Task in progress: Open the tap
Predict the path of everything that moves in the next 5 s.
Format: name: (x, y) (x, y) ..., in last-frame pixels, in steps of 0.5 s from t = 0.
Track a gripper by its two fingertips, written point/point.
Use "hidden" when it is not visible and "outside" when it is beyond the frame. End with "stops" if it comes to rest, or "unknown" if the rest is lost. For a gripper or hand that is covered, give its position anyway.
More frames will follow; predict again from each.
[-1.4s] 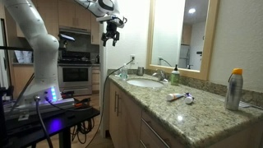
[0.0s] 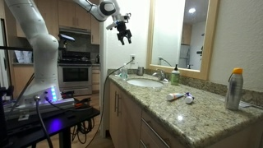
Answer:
black robot gripper: (123, 45)/(130, 43) (130, 50)/(136, 49) (136, 55)/(141, 54) (139, 57)/(144, 56) (143, 59)/(147, 59) (146, 60)/(151, 59) (150, 60)/(155, 59) (154, 65)/(158, 65) (155, 69)/(159, 69) (156, 71)/(159, 72) (156, 66)/(158, 66)

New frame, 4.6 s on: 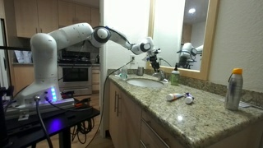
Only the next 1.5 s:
black robot gripper: (156, 72)/(159, 72) (156, 65)/(158, 65) (156, 58)/(157, 57) (156, 53)/(157, 52)

